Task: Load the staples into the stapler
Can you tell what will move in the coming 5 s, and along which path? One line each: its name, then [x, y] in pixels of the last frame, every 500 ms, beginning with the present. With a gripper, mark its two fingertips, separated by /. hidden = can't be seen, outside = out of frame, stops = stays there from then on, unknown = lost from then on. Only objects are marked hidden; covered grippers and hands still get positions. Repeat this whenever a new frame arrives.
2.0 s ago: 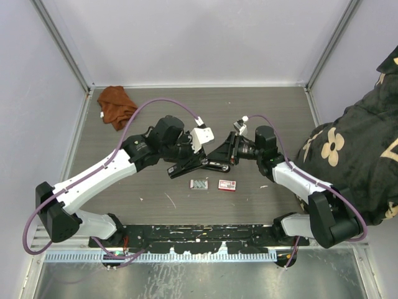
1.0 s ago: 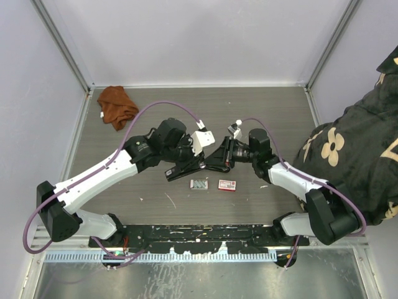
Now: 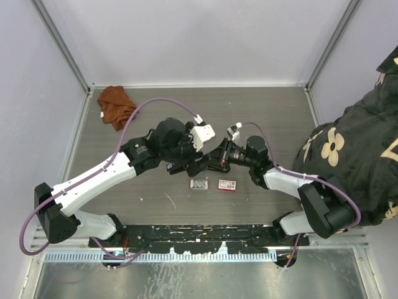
black stapler: [188, 163] [193, 155] [195, 152] [194, 152] [193, 148] [194, 145] [192, 146] [188, 148] [191, 147] [195, 147] [196, 148]
robot's left gripper: [197, 146]/[208, 167] [188, 135]/[210, 144] [185, 140]/[207, 147] [167, 137]/[188, 139] [146, 139]/[167, 136] [131, 138]/[152, 133] [133, 133]/[153, 128] [134, 135]/[153, 129] [134, 136]/[154, 130] [135, 135]/[154, 129] [151, 139]/[167, 134]
robot's right gripper: [200, 159]/[200, 160] [204, 151]/[205, 152] [205, 151]/[206, 152] [208, 152]/[209, 152] [217, 147]/[218, 147] [219, 142]/[219, 143] [216, 142]/[216, 143] [211, 144]/[211, 145] [213, 143]/[215, 145] [221, 144]/[223, 147] [224, 147]/[226, 149]

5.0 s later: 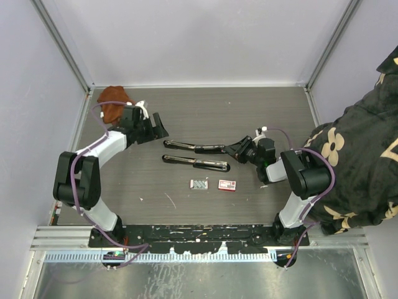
robot's left gripper: [153, 139]/[168, 134] [167, 135]/[174, 133] [171, 139]/[176, 138] [162, 135]/[176, 132] [135, 130]/[155, 128] [118, 144]/[142, 144] [118, 144]/[141, 144] [118, 145]/[141, 145] [122, 145]/[144, 145] [139, 151]/[159, 151] [167, 171]/[185, 172]
robot's right gripper: [224, 147]/[226, 150] [227, 151]/[230, 154] [230, 152]/[232, 154] [234, 148]/[239, 151] [215, 170]/[221, 169] [201, 178]/[205, 176] [203, 184]/[206, 182] [205, 185]/[205, 184] [204, 181]/[204, 181] [203, 184]/[205, 183] [205, 182]/[207, 181]

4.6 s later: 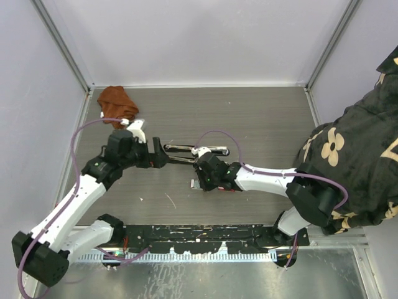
robot's left gripper: [150, 157]/[169, 158] [172, 174]/[190, 175] [178, 180]/[194, 180] [182, 180]/[191, 180] [186, 180]/[189, 180] stops
robot's right gripper: [202, 185]/[204, 184] [206, 182]/[208, 181] [205, 182]/[206, 182] [206, 181]/[207, 181] [203, 183]/[207, 182] [199, 182]/[203, 180] [198, 183]/[202, 181] [196, 183]/[202, 180] [201, 181]/[206, 179] [199, 176]/[206, 174] [200, 179]/[207, 177]

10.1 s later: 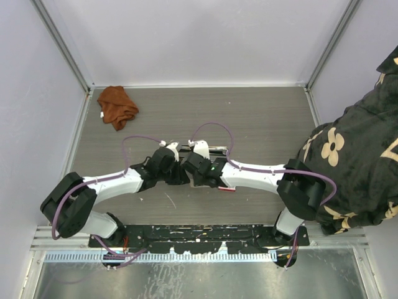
robot's left gripper: [187, 180]/[190, 180] [183, 178]/[186, 178] [177, 170]/[181, 170] [171, 168]/[183, 163] [176, 156]/[187, 152] [182, 145]/[193, 142] [175, 149]/[189, 146] [160, 148]/[176, 144] stops
robot's right gripper: [199, 177]/[202, 176] [204, 184]/[207, 182] [218, 169]/[222, 168] [226, 165]/[229, 164] [225, 164]/[228, 163] [222, 167]/[225, 166] [216, 173]/[219, 172] [217, 176]/[219, 174] [216, 175]/[219, 174] stops

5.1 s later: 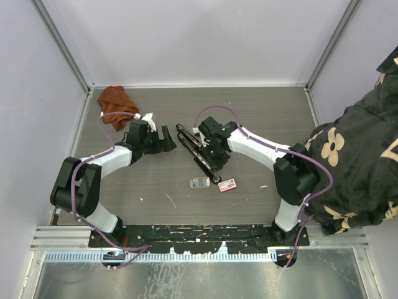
robot's left gripper: [159, 148]/[175, 145] [159, 148]/[175, 145] [159, 148]/[175, 145] [159, 148]/[175, 145] [159, 148]/[175, 145] [159, 148]/[175, 145] [159, 148]/[175, 145] [159, 148]/[175, 145] [159, 149]/[175, 146] [164, 151]/[180, 149] [167, 153]/[182, 151]

